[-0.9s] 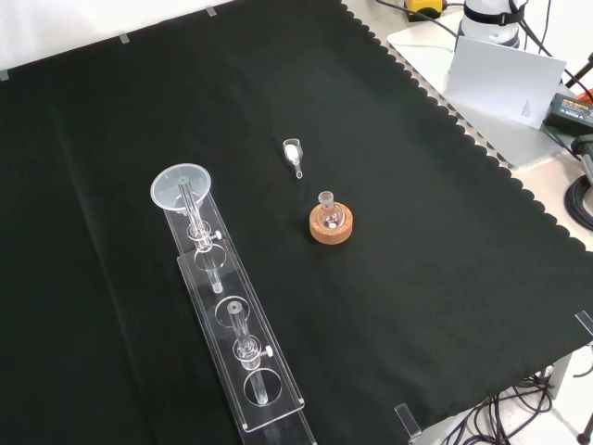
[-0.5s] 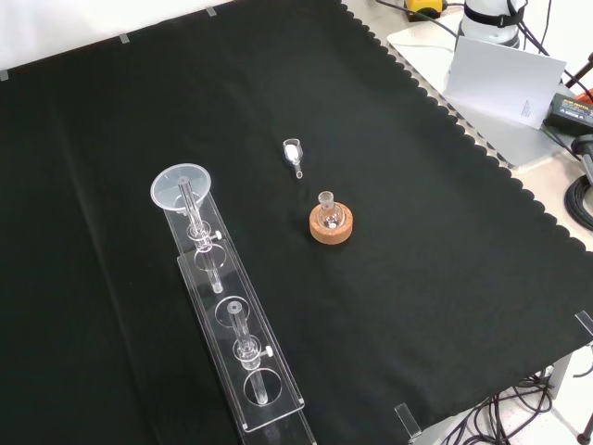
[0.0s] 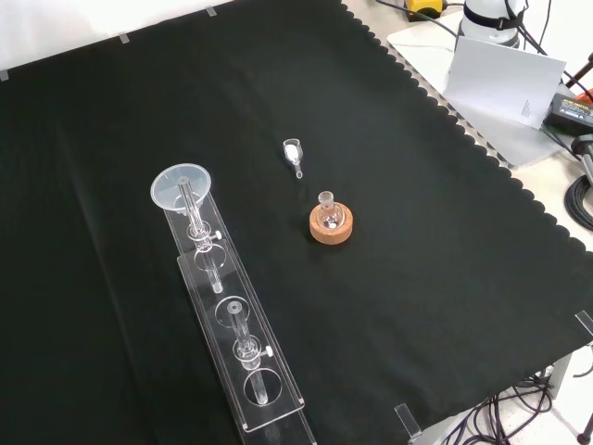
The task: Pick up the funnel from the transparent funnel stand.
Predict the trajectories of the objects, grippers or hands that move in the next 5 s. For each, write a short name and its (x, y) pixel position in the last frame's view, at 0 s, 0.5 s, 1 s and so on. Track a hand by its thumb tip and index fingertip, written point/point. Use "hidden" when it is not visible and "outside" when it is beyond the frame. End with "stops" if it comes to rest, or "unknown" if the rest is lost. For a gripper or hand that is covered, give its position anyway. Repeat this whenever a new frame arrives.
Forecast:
white five-fingered robot hand: outside outside outside (252, 27)/(135, 0) (252, 53)/(135, 12) (247, 90)/(133, 57) (243, 126)/(130, 102) (235, 148)/(123, 126) (224, 162)/(115, 138) (216, 182)/(108, 167) (219, 193)/(113, 184)

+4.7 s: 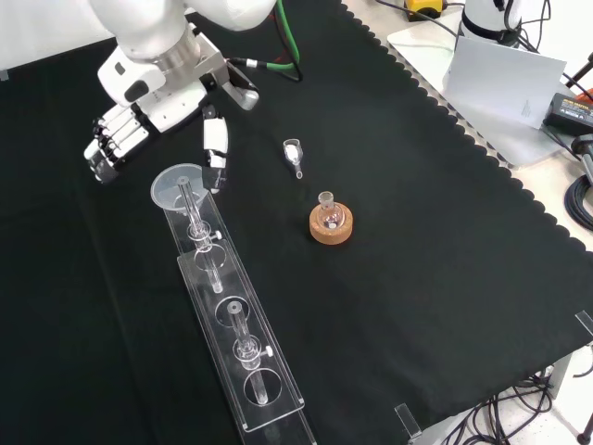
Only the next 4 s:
white five-fingered robot hand: (213, 190)/(106, 179) (223, 195)/(118, 188) (233, 200)/(130, 197) (235, 195)/(135, 198) (230, 195)/(131, 199) (226, 201)/(125, 202) (224, 202)/(129, 203) (225, 202)/(137, 203) (226, 201)/(146, 200)

